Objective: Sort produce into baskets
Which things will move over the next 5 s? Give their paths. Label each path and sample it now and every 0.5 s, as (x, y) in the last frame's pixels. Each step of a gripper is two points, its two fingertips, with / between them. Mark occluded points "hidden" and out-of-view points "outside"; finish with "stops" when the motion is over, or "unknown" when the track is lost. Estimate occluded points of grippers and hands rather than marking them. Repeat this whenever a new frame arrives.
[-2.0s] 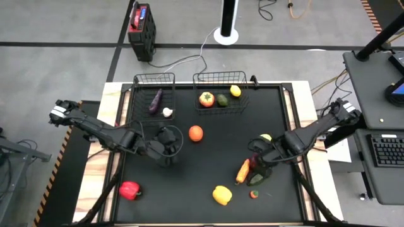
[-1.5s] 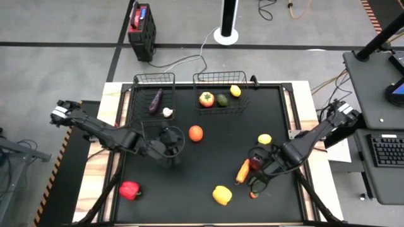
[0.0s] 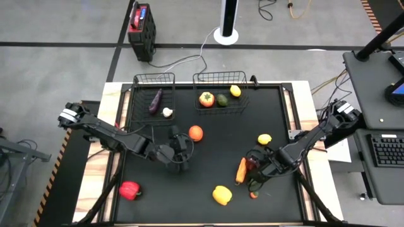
dark red mango: (253, 163) (252, 163) (249, 165) (248, 165) (249, 165) hidden (252, 167) (255, 166) (254, 163) (239, 137) (229, 102)
orange carrot: (241, 171) (241, 171) (229, 177) stops
left gripper: (187, 147)/(187, 163) (187, 147)/(187, 163) (187, 147)/(187, 163) (193, 146)/(193, 162) (200, 144)/(200, 160) (202, 144)/(201, 160) (202, 144)/(201, 160) (202, 144)/(201, 160) (201, 144)/(200, 159) (194, 143)/(194, 157) (189, 142)/(191, 154)
right gripper: (248, 156)/(251, 173) (248, 156)/(250, 173) (246, 157)/(248, 175) (246, 157)/(248, 174) (246, 158)/(249, 174) (244, 159)/(250, 174) (249, 160)/(250, 175) (252, 160)/(252, 174) (251, 156)/(251, 171) (238, 130)/(236, 145) (231, 97)/(224, 108)

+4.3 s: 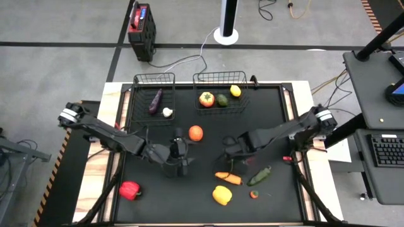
dark red mango: (248, 156) (227, 108) (233, 92) (234, 91) (232, 91) (231, 91) (230, 90) (226, 90) (219, 91) (216, 92) (215, 92)
left gripper: (196, 143)/(196, 158) (189, 143)/(191, 154) (189, 141)/(191, 153) (187, 137)/(190, 149) (186, 137)/(189, 148) (186, 137)/(189, 148) (186, 137)/(189, 148) (186, 137)/(189, 148) (185, 136)/(189, 148) (180, 139)/(183, 152) (173, 147)/(175, 161)
right gripper: (245, 149)/(245, 164) (227, 102)/(222, 115) (238, 89)/(227, 96) (239, 88)/(228, 94) (237, 88)/(226, 93) (236, 88)/(225, 93) (235, 87)/(223, 93) (231, 87)/(219, 92) (227, 87)/(213, 91) (226, 89)/(211, 94) (219, 108)/(211, 121)

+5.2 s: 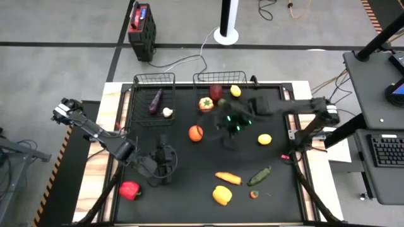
orange carrot: (229, 178) (229, 178) (229, 178) (229, 178) (229, 178) (229, 177) (227, 173) (218, 166) (211, 164) stops
left gripper: (170, 151)/(172, 165) (174, 151)/(176, 165) (181, 150)/(183, 164) (183, 151)/(184, 165) (185, 151)/(186, 165) (186, 151)/(187, 165) (186, 151)/(187, 165) (191, 154)/(193, 169) (198, 157)/(198, 171) (202, 160)/(202, 170) (206, 162)/(206, 169)
right gripper: (213, 121)/(210, 137) (233, 153)/(235, 168) (240, 166)/(241, 181) (240, 171)/(238, 186) (237, 173)/(234, 186) (236, 174)/(233, 185) (235, 170)/(232, 180) (228, 164)/(226, 173) (223, 162)/(221, 171) stops

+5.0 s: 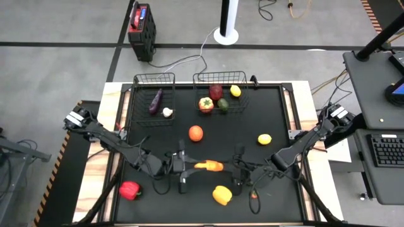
orange carrot: (209, 166) (205, 156) (181, 129) hidden (151, 105) (152, 107) (153, 108) (156, 110) stops
left gripper: (206, 162)/(206, 169) (201, 153)/(202, 160) (176, 128)/(181, 133) (152, 105)/(159, 108) (150, 102)/(157, 106) (151, 103)/(157, 107) (151, 104)/(158, 108) (151, 104)/(163, 109) (150, 102)/(164, 108) (152, 110)/(165, 117) (158, 133)/(165, 143)
right gripper: (220, 162)/(219, 171) (222, 154)/(219, 169) (224, 146)/(219, 164) (224, 141)/(219, 159) (224, 141)/(218, 159) (224, 141)/(218, 159) (224, 141)/(218, 159) (224, 142)/(218, 160) (226, 142)/(221, 160) (233, 137)/(229, 154) (244, 132)/(242, 148)

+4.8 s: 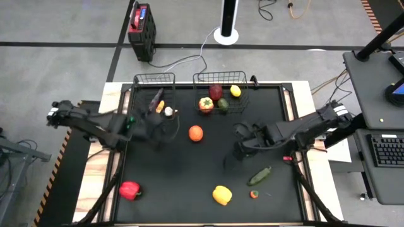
yellow lemon: hidden hidden hidden (264, 139) (263, 139) (261, 139) (237, 135) (228, 105) (226, 85) (230, 88) (231, 93)
left gripper: (157, 124)/(168, 132) (159, 146)/(162, 160) (159, 158)/(159, 173) stops
right gripper: (237, 131)/(235, 148) (253, 132)/(252, 148) (263, 132)/(262, 148) (264, 134)/(263, 145) (264, 134)/(263, 144) (261, 134)/(260, 144) (237, 130)/(235, 140) (228, 100)/(226, 110) (227, 81)/(223, 90) (232, 85)/(227, 92) (234, 90)/(228, 97)

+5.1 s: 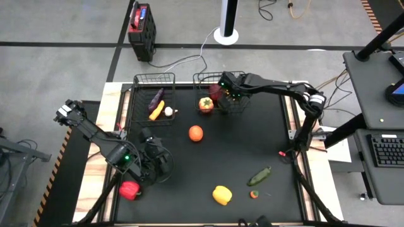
small strawberry: (254, 194) (254, 194) (254, 194) (254, 194) (254, 194) (254, 194) hidden hidden hidden hidden (244, 188)
left gripper: (160, 158)/(160, 173) (160, 158)/(160, 173) (161, 156)/(162, 172) (166, 149)/(170, 163) (169, 145)/(174, 159) (169, 145)/(174, 158) (169, 145)/(175, 158) (171, 143)/(176, 155) (172, 142)/(178, 154) (173, 141)/(179, 152) (174, 141)/(181, 151)
right gripper: (234, 90)/(228, 98) (234, 90)/(228, 98) (237, 89)/(226, 100) (226, 96)/(220, 110) (224, 124)/(223, 139) (234, 162)/(236, 176) (246, 181)/(249, 195) (251, 188)/(254, 201) (251, 189)/(254, 200) (252, 190)/(254, 199) (245, 186)/(247, 194)

